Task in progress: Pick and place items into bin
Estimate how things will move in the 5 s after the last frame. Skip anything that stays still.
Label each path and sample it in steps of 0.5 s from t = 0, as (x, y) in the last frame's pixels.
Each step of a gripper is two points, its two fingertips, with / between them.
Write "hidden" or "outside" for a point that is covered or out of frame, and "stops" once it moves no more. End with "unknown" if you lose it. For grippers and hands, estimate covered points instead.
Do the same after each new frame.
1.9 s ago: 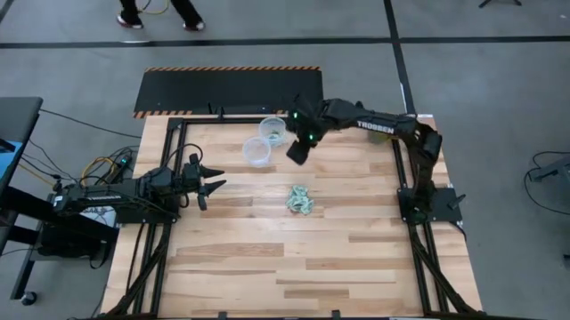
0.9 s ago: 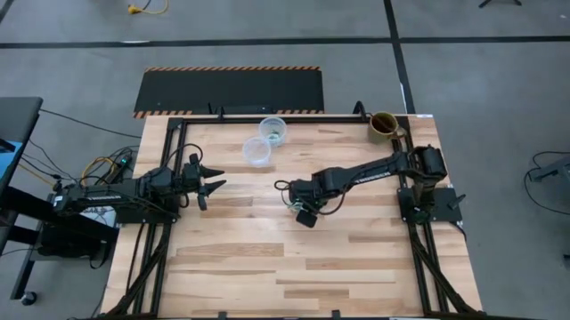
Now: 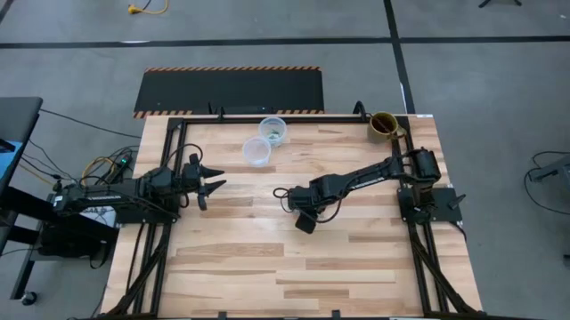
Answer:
robot's left gripper: (225, 173)/(227, 180) (225, 173)/(227, 180) (225, 173)/(227, 180) (225, 173)/(227, 181) (225, 173)/(227, 181) (225, 173)/(227, 181) (225, 173)/(227, 181) (225, 173)/(227, 181) (225, 173)/(227, 181) (225, 172)/(227, 179) (222, 163)/(222, 168)
robot's right gripper: (307, 215)/(310, 207) (311, 217)/(313, 214) (311, 213)/(312, 212) (286, 181)/(286, 180) (279, 136)/(279, 136) (273, 135)/(274, 135) (272, 130)/(274, 128) (276, 134)/(280, 131) (268, 150)/(269, 145) (340, 133)/(344, 125) (369, 172)/(369, 164)

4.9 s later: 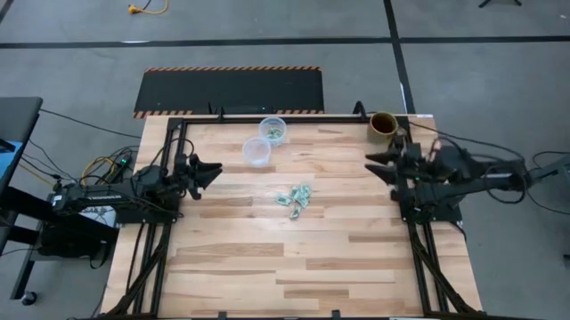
robot's left gripper: (222, 164)/(222, 169) (217, 154)/(218, 157) (216, 153)/(218, 156) (217, 154)/(218, 156) (218, 156)/(219, 160) (236, 169)/(237, 176) (268, 176)/(269, 184) (284, 194)/(284, 202) stops
robot's right gripper: (364, 165)/(364, 157) (369, 174)/(369, 166) (368, 188)/(367, 180) (357, 194)/(356, 186) stops

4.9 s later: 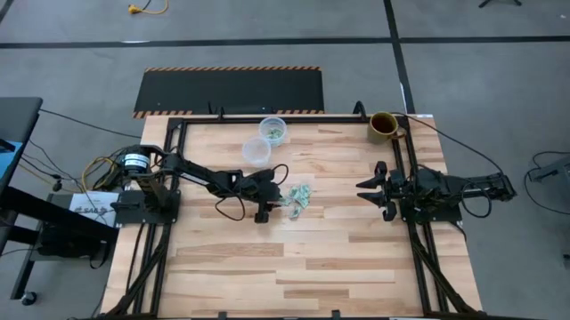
green wrapped candy: (284, 200) (285, 200) (286, 200) (287, 201) hidden hidden hidden hidden hidden hidden (256, 158)
robot's left gripper: (283, 198)/(282, 205) (283, 195)/(282, 203) (284, 195)/(284, 203) (290, 202)/(289, 210) (284, 208)/(284, 209) (261, 155)/(261, 155) (259, 147)/(259, 148) (267, 151)/(270, 157) (287, 185)/(285, 193) (298, 199)/(296, 207) (298, 210)/(295, 217)

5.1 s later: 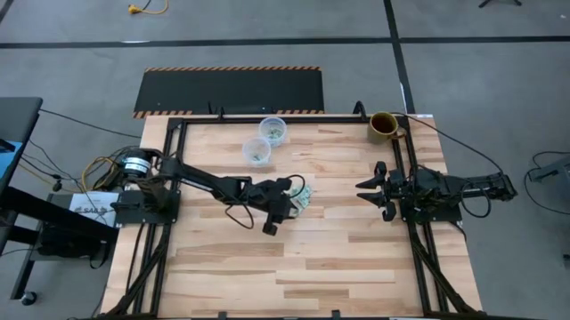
robot's left gripper: (298, 210)/(296, 218) (302, 213)/(300, 220) (297, 211)/(295, 218) (297, 210)/(295, 218) (297, 213)/(295, 220) (296, 217)/(296, 218) (274, 195)/(274, 195) (251, 149)/(251, 149) (254, 147)/(254, 148) (261, 152)/(260, 160) (289, 173)/(286, 182)

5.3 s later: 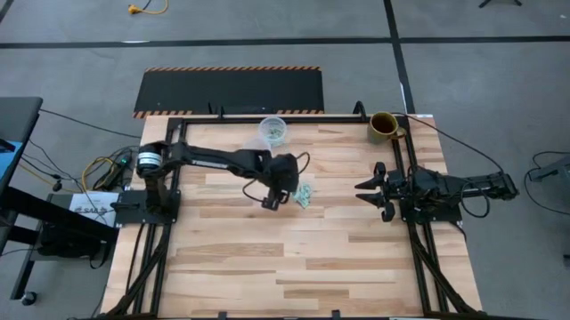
green wrapped candy: (295, 193) hidden hidden hidden hidden hidden hidden hidden hidden (256, 156) hidden
robot's left gripper: (291, 185)/(288, 194) (300, 192)/(297, 201) (297, 192)/(295, 201) (295, 190)/(293, 198) (288, 195)/(288, 195) (278, 179)/(278, 179) (259, 143)/(259, 143) (250, 151)/(250, 151) (253, 153)/(253, 154) (255, 150)/(255, 156) (296, 170)/(294, 177)

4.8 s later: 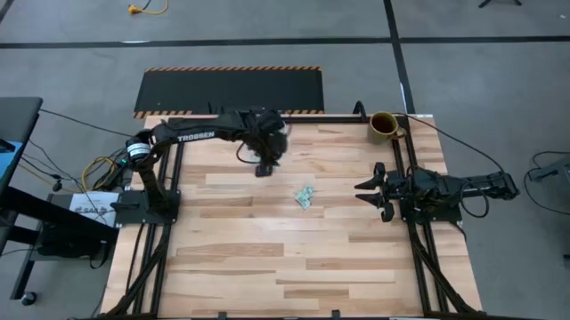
robot's left gripper: (280, 159)/(280, 166) (302, 177)/(300, 184) (302, 192)/(301, 199) (300, 202)/(299, 209) (303, 211)/(302, 217) (311, 199)/(309, 204) (310, 192)/(309, 197) (308, 192)/(307, 198) (309, 191)/(308, 196) (308, 198)/(307, 203) (307, 202)/(307, 203)

